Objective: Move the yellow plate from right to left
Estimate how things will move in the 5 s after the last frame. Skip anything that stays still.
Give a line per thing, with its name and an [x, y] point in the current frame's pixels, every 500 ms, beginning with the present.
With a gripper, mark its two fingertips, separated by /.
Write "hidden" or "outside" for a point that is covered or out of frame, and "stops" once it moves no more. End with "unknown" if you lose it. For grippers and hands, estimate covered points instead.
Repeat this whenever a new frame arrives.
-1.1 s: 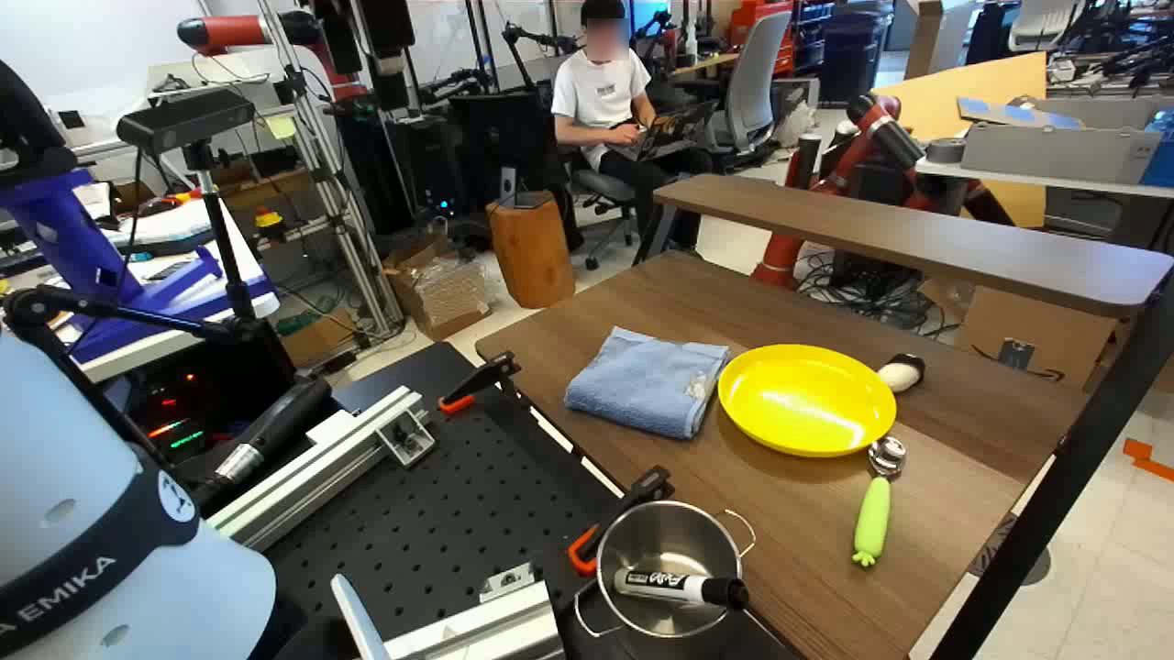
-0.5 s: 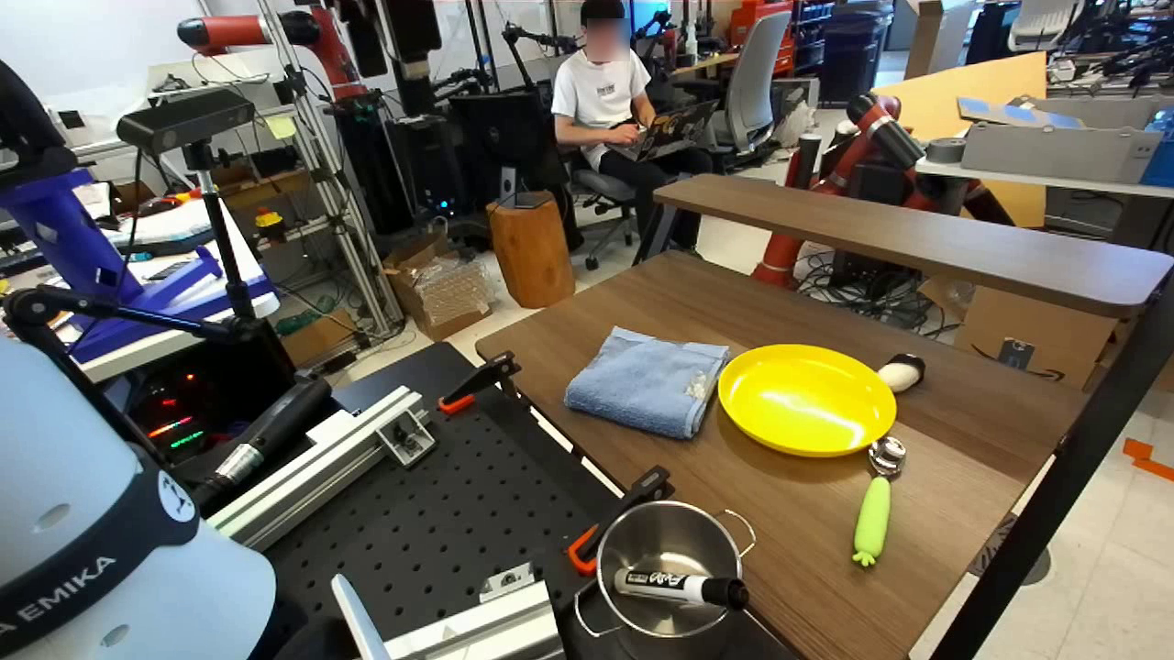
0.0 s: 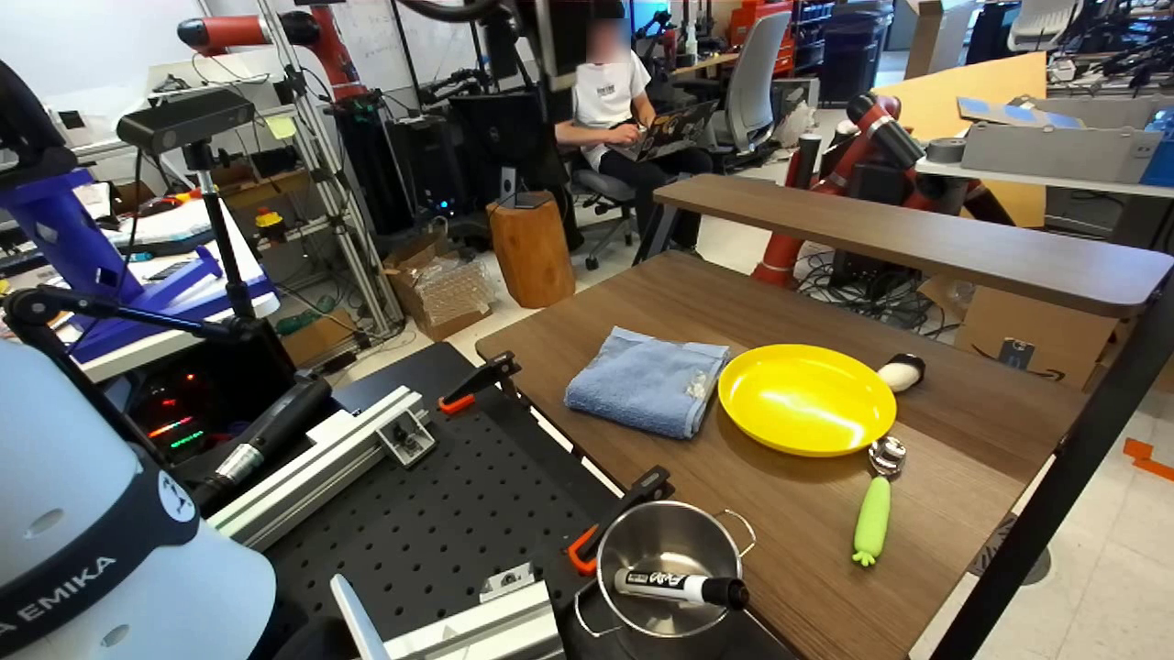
yellow plate: [807, 400] [807, 400] [807, 400] [807, 400] [807, 400] [807, 400] [807, 400] [812, 392] [817, 384] [821, 373] [808, 337]
gripper: [554, 119]/[505, 77] [727, 134]/[663, 92] [854, 235]/[781, 181] [919, 344]/[847, 279] [926, 376]/[854, 320] [918, 423]/[842, 370] [923, 443]/[847, 391] [903, 439]/[864, 412] [890, 421]/[886, 418] [887, 409]/[884, 407] [885, 364]/[882, 363]

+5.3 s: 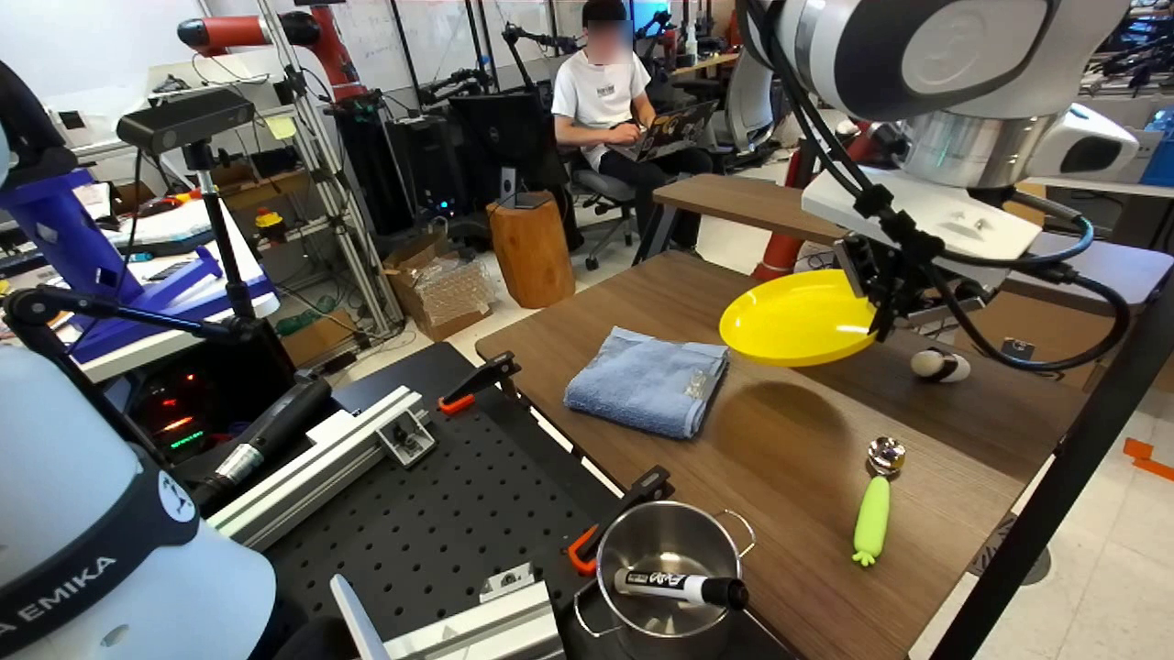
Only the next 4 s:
yellow plate: [802, 317] [728, 292] [655, 267] [628, 263] [632, 275] [635, 286] stops
gripper: [880, 336]/[877, 334] [795, 278]/[792, 277] [703, 267]/[701, 266] [681, 261]/[678, 260] [693, 271]/[691, 270] [688, 288]/[687, 288] [686, 299]/[681, 297] [700, 299]/[667, 288] [708, 293]/[660, 276]

